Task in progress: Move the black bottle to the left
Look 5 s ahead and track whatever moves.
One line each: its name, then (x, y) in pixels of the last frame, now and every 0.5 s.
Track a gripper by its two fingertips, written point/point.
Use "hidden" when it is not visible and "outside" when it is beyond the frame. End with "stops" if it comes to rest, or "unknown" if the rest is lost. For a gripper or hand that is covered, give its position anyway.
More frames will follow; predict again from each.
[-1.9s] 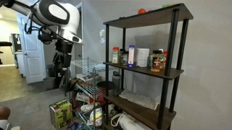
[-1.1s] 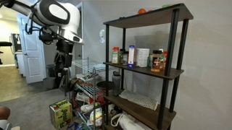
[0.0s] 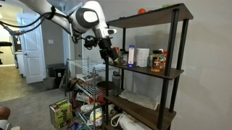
gripper: (116, 65)/(108, 65) (127, 67)/(119, 67) (134, 65)/(127, 67) (132, 66)/(125, 66) (132, 66)/(126, 66) (145, 63)/(138, 62) (156, 63)/(150, 61) (160, 62)/(154, 60) (163, 62)/(158, 59) (164, 62)/(160, 61) (164, 63)/(160, 61)

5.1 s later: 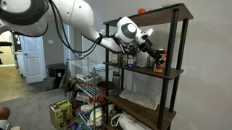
black-capped spice bottle: (159, 61) (153, 60) (150, 55) (142, 58) (133, 61) (125, 63) (120, 62) (116, 62) (117, 60) (119, 58) (120, 57)
gripper: (163, 63)/(160, 61) (157, 60)/(154, 60) (154, 56)/(151, 56) (147, 56)/(144, 57) (139, 62)/(135, 63) (129, 65)/(126, 65) (124, 65)/(120, 65) (117, 63)/(113, 63) (115, 57)/(111, 57) (120, 54)/(116, 54) (123, 57)/(119, 57)

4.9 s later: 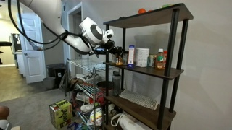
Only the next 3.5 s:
gripper: (122, 56)/(118, 56) (124, 58)/(120, 57) (126, 58)/(122, 57) (128, 58)/(123, 57) (129, 57)/(122, 56) (126, 58)/(120, 57) (126, 58)/(119, 57) (134, 58)/(127, 56)

